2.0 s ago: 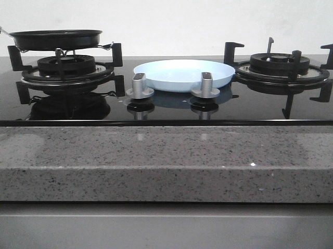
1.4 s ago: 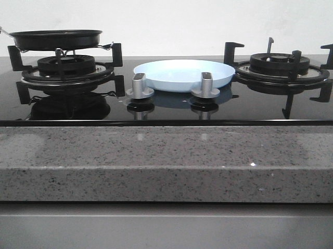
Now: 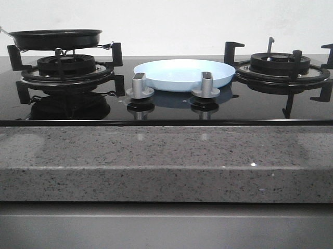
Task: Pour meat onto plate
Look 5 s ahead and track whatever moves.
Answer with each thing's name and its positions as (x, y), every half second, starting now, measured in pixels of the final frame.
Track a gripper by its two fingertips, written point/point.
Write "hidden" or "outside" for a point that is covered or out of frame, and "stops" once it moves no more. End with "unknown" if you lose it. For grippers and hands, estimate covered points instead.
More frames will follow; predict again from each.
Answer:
light blue plate: (184, 75) (184, 75) (184, 75) (184, 75) (184, 75) (184, 75) (184, 75) (180, 58) (175, 37) (167, 52) (168, 59)
robot's right gripper: outside outside outside outside (225, 22)/(252, 25) (217, 57)/(232, 58) (219, 68)/(233, 69) (219, 63)/(221, 63) (219, 25)/(220, 25) (213, 39)/(215, 40) (224, 46)/(226, 46)

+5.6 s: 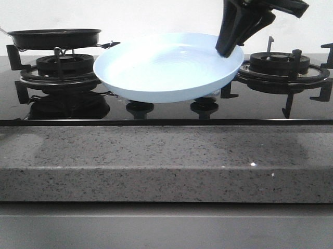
black frying pan: (55, 40) (55, 40) (54, 39) (53, 38) (48, 31) (72, 20) (119, 8) (130, 6) (145, 1) (149, 0) hidden
brown meat pieces: hidden hidden hidden hidden hidden hidden (154, 2) (137, 11) (155, 49) (158, 73) (158, 74)

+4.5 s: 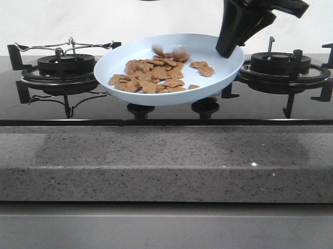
light blue plate: (169, 70) (169, 70) (170, 71) (170, 71) (170, 71) (170, 71) (170, 71) (170, 71) (170, 71) (170, 71) (166, 55)
black frying pan: (149, 0) hidden hidden (56, 16) (58, 36) (59, 39) stops
brown meat pieces: (158, 73) (158, 74) (158, 74) (158, 74) (158, 74) (158, 74) (158, 74) (158, 74) (158, 74) (158, 74) (157, 58)
robot's left gripper: outside outside outside outside outside outside/(2, 14) outside outside outside outside outside

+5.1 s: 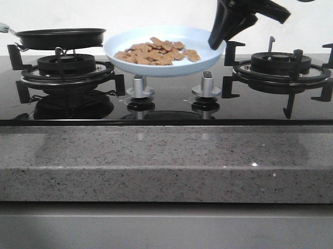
light blue plate: (164, 51) (173, 69) (177, 74) stops
brown meat pieces: (156, 53) (168, 70) (172, 75) stops
robot's right gripper: (216, 40)/(217, 41) (216, 60)/(218, 61) (218, 62)/(231, 67) (237, 30)/(238, 30) outside outside outside stops

